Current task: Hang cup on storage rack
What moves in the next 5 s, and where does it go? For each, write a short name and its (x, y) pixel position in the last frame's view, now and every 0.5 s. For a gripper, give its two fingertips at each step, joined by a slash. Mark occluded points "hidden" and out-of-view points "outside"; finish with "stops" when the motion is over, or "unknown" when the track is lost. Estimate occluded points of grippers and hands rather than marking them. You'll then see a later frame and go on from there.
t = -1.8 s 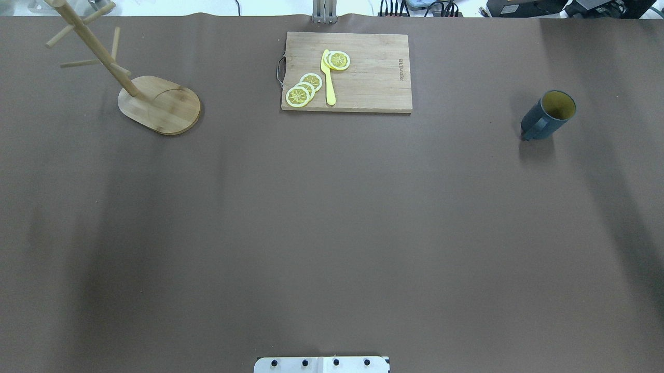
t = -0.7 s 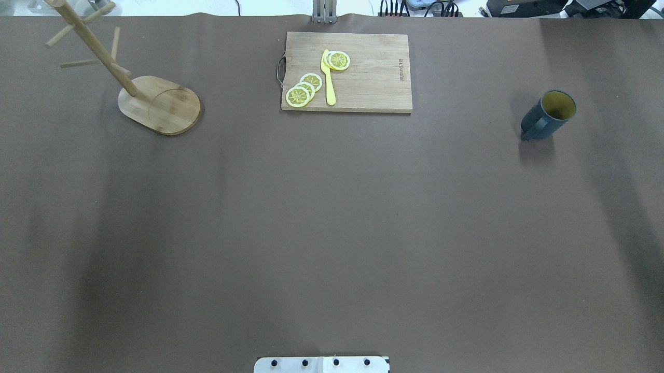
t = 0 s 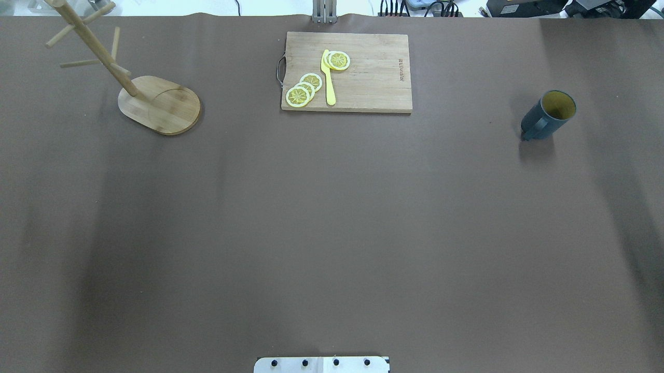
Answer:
blue mug: (548, 115) (548, 115) (548, 115) (548, 115) (548, 115) (548, 115) (547, 116) (527, 115) (462, 121) (376, 145) (333, 167)
robot's right gripper: outside (646, 105)/outside (565, 85)/(600, 98) (559, 90)/(593, 104) (564, 106)/(597, 120) (563, 110)/(594, 123) (559, 115)/(581, 124) (555, 116)/(556, 117) (482, 124)/(483, 125) (373, 159)/(374, 160) (332, 193)/(334, 194)

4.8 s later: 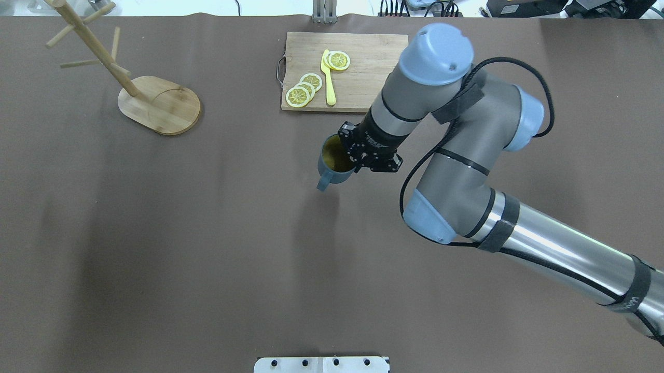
blue mug: (336, 161) (330, 175) (324, 189) (319, 200) (319, 200) (319, 200) (319, 200) (319, 200) (319, 200) (317, 199) (313, 195)
robot's left gripper: outside outside outside/(10, 138) (44, 136)/(68, 146) (119, 150)/(142, 162) (185, 170)/(211, 186) (251, 212)/(279, 233) (276, 211)/(304, 233) (280, 205)/(308, 225) (293, 209)/(314, 224) (310, 221)/(316, 226)
robot's right gripper: (341, 179)/(343, 180) (332, 200)/(333, 201) (325, 198)/(340, 207) (336, 165)/(370, 189) (411, 132)/(445, 155) (505, 122)/(544, 140) (564, 133)/(605, 142) (570, 132)/(612, 140) (567, 129)/(610, 137) (562, 123)/(604, 131) (559, 120)/(601, 129)

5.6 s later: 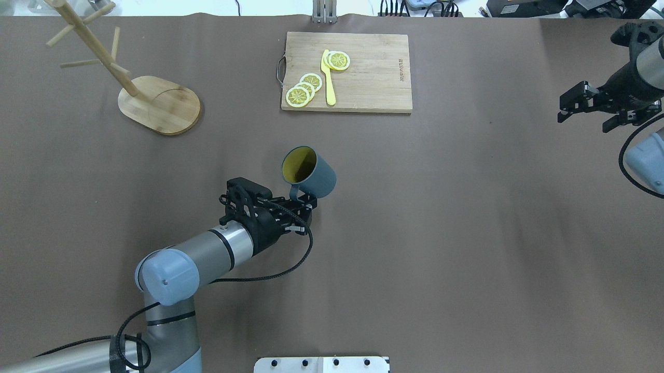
blue mug: (308, 173) (238, 71) (167, 23) (150, 8) (134, 6) (127, 5) (132, 6) (133, 10) (130, 16) (123, 20) (113, 22)
robot's left gripper: (300, 178)/(307, 180) (251, 90)/(254, 84) (183, 32)/(181, 22) (157, 3)/outside outside outside outside (139, 5)/outside (136, 15)/(128, 4) (121, 14)/(113, 4) (110, 18)/(102, 8)
robot's right gripper: (559, 119)/(601, 128) (558, 118)/(600, 126) (557, 115)/(599, 123) (555, 113)/(597, 121) (554, 113)/(596, 121) (550, 109)/(592, 118) (548, 110)/(590, 119) stops

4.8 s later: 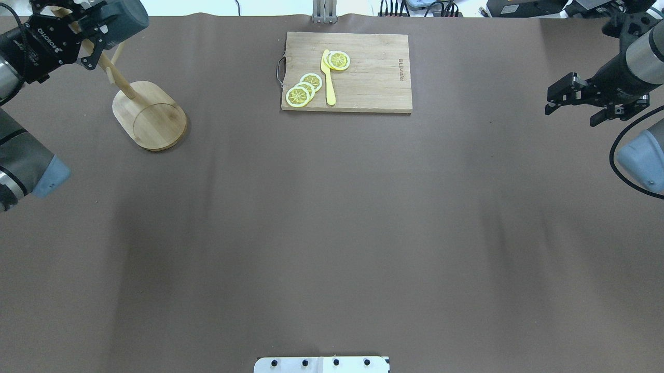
blue mug: (115, 20) (111, 24) (111, 29) stops
robot's left gripper: (114, 15)/(107, 5) (107, 21)/(100, 11) (113, 41)/(84, 2) (82, 74)/(48, 29) (26, 127)/(8, 97) outside outside outside outside outside outside
robot's right gripper: (547, 112)/(589, 122) (545, 111)/(587, 122) (543, 113)/(584, 124) (541, 114)/(583, 125) (544, 114)/(586, 125) (565, 106)/(608, 114) (619, 111)/outside (658, 133)/outside outside outside outside

